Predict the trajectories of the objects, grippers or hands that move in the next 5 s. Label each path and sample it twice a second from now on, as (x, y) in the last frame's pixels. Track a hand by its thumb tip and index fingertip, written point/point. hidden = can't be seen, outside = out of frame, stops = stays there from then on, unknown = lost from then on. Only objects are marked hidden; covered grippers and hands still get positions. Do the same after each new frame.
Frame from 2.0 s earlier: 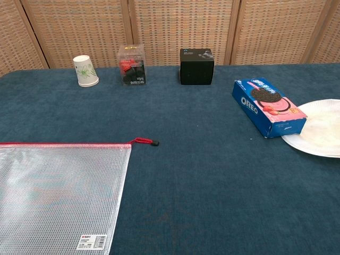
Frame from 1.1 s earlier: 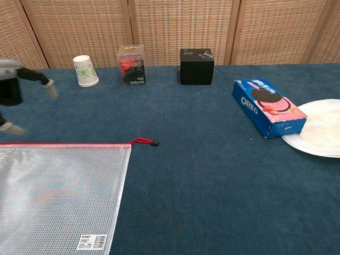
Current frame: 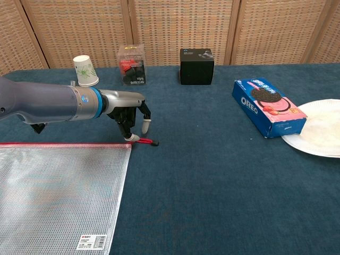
clear mesh pouch with red zipper: (33, 196) (33, 196) (33, 196) (33, 196) (34, 196) (79, 178) (120, 157) (131, 150) (138, 148) (141, 149) (144, 147)
left robot hand: (139, 139)/(144, 132) (142, 144)/(148, 138) (144, 145)/(149, 139) (146, 143)/(149, 141) (146, 136)/(148, 133) (155, 92)/(158, 90) (180, 63)/(182, 60) (190, 50)/(192, 47) (196, 49)/(197, 45) (200, 49)/(201, 45) (201, 47)/(202, 43)
right robot hand: outside outside outside outside outside outside (330, 100)/(303, 69) (255, 96)/(238, 80) (221, 92)/(215, 81) (200, 88)/(200, 80) (193, 85)/(196, 77)

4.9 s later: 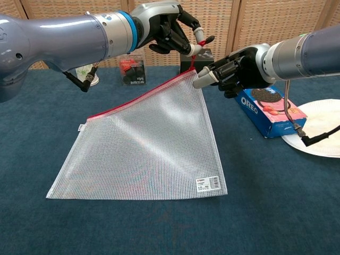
clear mesh pouch with red zipper: (143, 148) (147, 146) (147, 147) (149, 146) (150, 144) (153, 141) (163, 133) (166, 125) (168, 114) (174, 100) (182, 87)
left robot hand: (201, 47)/(201, 44) (203, 45)/(203, 41) (202, 47)/(203, 44) (202, 46)/(202, 43) (200, 46)/(201, 42) (197, 46)/(197, 42) (183, 45)/(184, 42) (169, 48)/(169, 45) (154, 52)/(154, 48) (134, 52)/(135, 48) (110, 48)/(110, 45)
right robot hand: (194, 85)/(197, 77) (188, 83)/(193, 76) (191, 80)/(194, 76) (193, 78)/(195, 75) (194, 75)/(195, 73) (195, 70)/(196, 68) (199, 59)/(201, 57) (203, 48)/(205, 46) (209, 35)/(211, 33) (221, 20)/(224, 18) (238, 9)/(240, 7)

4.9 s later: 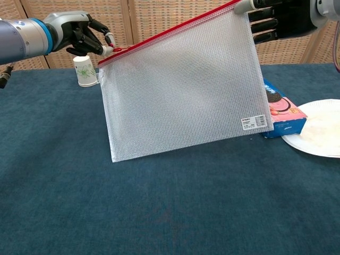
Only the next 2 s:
clear mesh pouch with red zipper: (180, 88) (188, 83) (186, 93) (175, 114) (175, 114)
left robot hand: (113, 49)/(113, 46) (98, 46)/(99, 43) (92, 38)/(89, 26) (96, 28)/(87, 2) outside
right robot hand: (235, 9)/(237, 7) (249, 9)/(251, 6) (261, 14)/(265, 5) (267, 23)/(273, 3) outside

